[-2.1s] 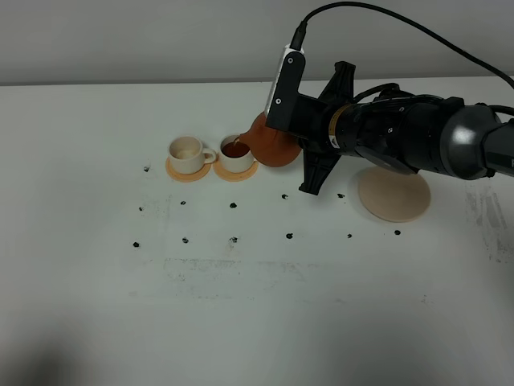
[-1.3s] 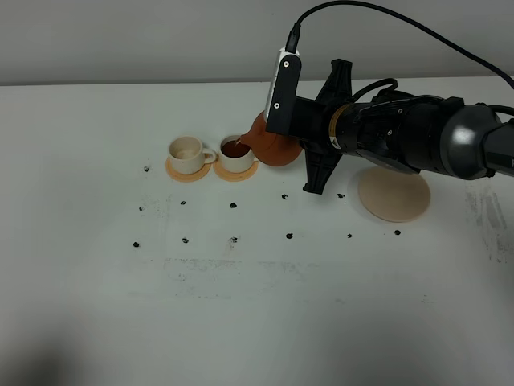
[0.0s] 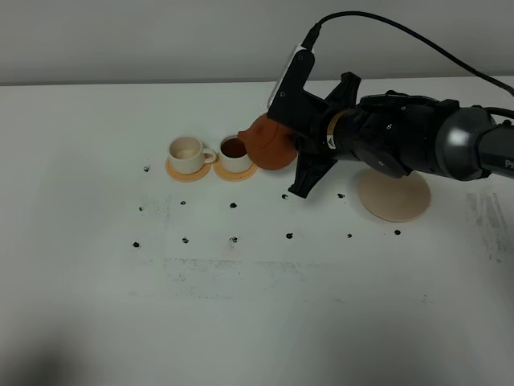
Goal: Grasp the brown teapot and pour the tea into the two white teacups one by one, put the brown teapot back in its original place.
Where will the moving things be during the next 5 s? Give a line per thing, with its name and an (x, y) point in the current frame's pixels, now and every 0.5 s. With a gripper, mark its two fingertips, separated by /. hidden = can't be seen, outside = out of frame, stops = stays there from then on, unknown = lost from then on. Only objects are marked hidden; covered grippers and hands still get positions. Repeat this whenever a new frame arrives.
brown teapot: (271, 142) (271, 135) (295, 124) (309, 137) (310, 163) (310, 172) (308, 171) (296, 154) (260, 126) (223, 127) (215, 136)
black robot gripper: (293, 146)/(296, 139) (292, 136)/(296, 130) (314, 133)/(319, 128) (328, 152)/(333, 146) (327, 177)/(333, 172) (326, 185)/(332, 181) (324, 186)/(330, 181) (312, 166)/(317, 161) (280, 136)/(285, 130) (243, 132)/(247, 125) (237, 139)/(241, 132)

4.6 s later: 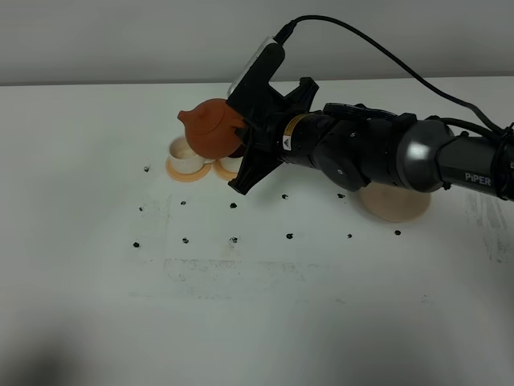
black robot gripper: (235, 133)/(239, 126) (237, 140)/(241, 134) (238, 136)/(242, 129) (243, 136)/(247, 129) (245, 135)/(248, 129) (246, 136)/(248, 129) (244, 131)/(247, 124) (245, 132)/(248, 126) (245, 132)/(247, 125) (241, 123)/(243, 117) (243, 130)/(245, 124)

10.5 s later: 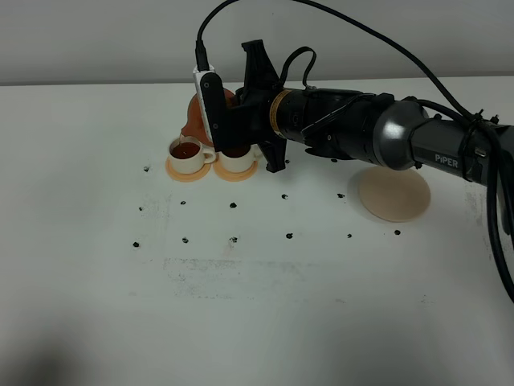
brown teapot: (215, 117) (217, 121) (218, 121) (219, 121) (219, 121) (217, 121) (209, 104) (203, 112) (207, 152) (206, 170) (207, 185)
black robot gripper: (241, 117)/(239, 110) (243, 120)/(241, 113) (243, 120)/(241, 113) (244, 119)/(242, 113) (244, 119)/(242, 113) (242, 120)/(241, 114) (234, 106)/(236, 99) (227, 117)/(232, 111) (228, 160)/(233, 154) (226, 180)/(231, 174) (226, 195)/(231, 188)

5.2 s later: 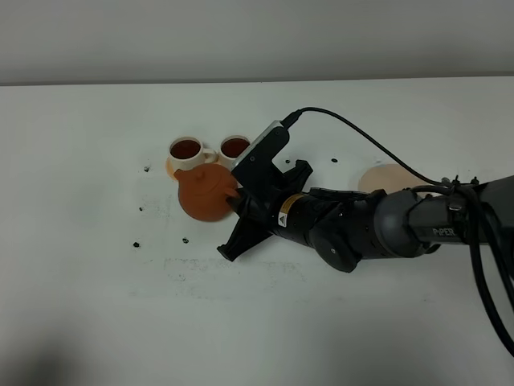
brown teapot: (208, 192) (259, 157) (344, 147) (391, 157) (402, 168) (407, 174) (408, 175) (405, 182) (405, 185) stops
black robot gripper: (226, 202)/(231, 195) (279, 169)/(284, 163) (362, 163)/(368, 158) (406, 176)/(412, 171) (416, 185)/(423, 181) (421, 191)/(428, 187) (422, 192)/(428, 188) (419, 198)/(425, 194) (414, 198)/(433, 191) (408, 198)/(442, 187) (422, 167)/(462, 157)

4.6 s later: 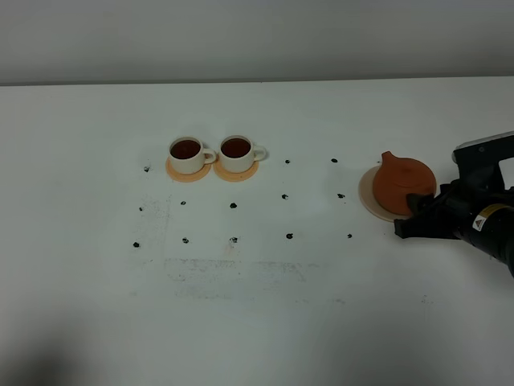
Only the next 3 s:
black robot gripper: (407, 198)/(443, 187) (424, 163)/(464, 153) (439, 148)/(481, 138) (451, 137)/(494, 126) outside outside outside

